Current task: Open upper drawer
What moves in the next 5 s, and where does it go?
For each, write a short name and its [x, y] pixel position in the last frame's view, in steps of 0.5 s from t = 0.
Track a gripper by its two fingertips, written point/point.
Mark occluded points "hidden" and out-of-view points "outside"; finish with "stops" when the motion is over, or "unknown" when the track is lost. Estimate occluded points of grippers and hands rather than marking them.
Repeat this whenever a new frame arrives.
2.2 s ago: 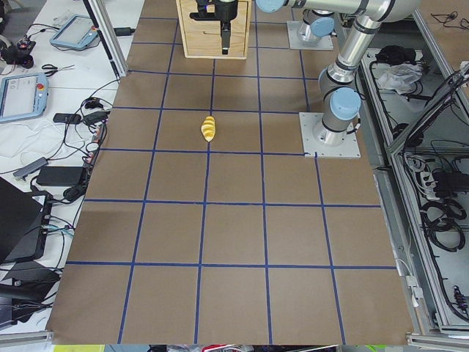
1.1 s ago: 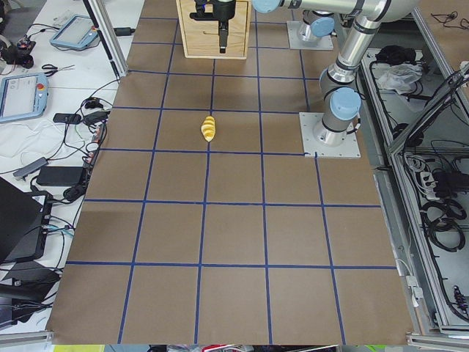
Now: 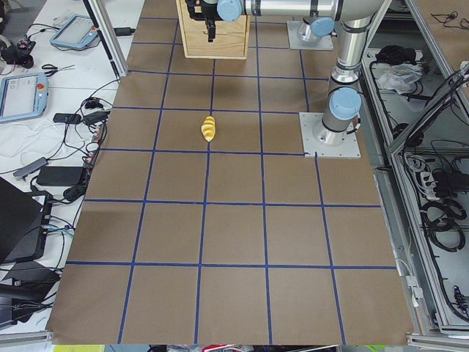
black two-finger gripper: [210, 41]/[213, 34] [214, 37]/[217, 31] [215, 33]/[219, 29] [215, 31]/[220, 28] [214, 33]/[218, 30] [214, 35]/[217, 32] [213, 37]/[216, 33] [213, 39]/[215, 35] [213, 40]/[215, 36] [213, 43]/[214, 39] [212, 47]/[213, 42]

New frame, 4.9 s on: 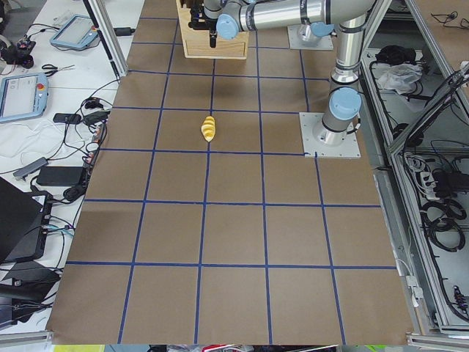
wooden drawer with black handle: [213, 10] [213, 12] [213, 13] [213, 16] [213, 18] [213, 20] stops
black two-finger gripper: [213, 47]/[213, 42] [212, 48]/[212, 43] [210, 49]/[211, 44] [209, 51]/[209, 46] [207, 53]/[207, 48] [205, 55]/[205, 50] [203, 57]/[203, 52] [204, 56]/[204, 51] [205, 54]/[205, 48] [207, 51]/[207, 46] [210, 50]/[210, 45]

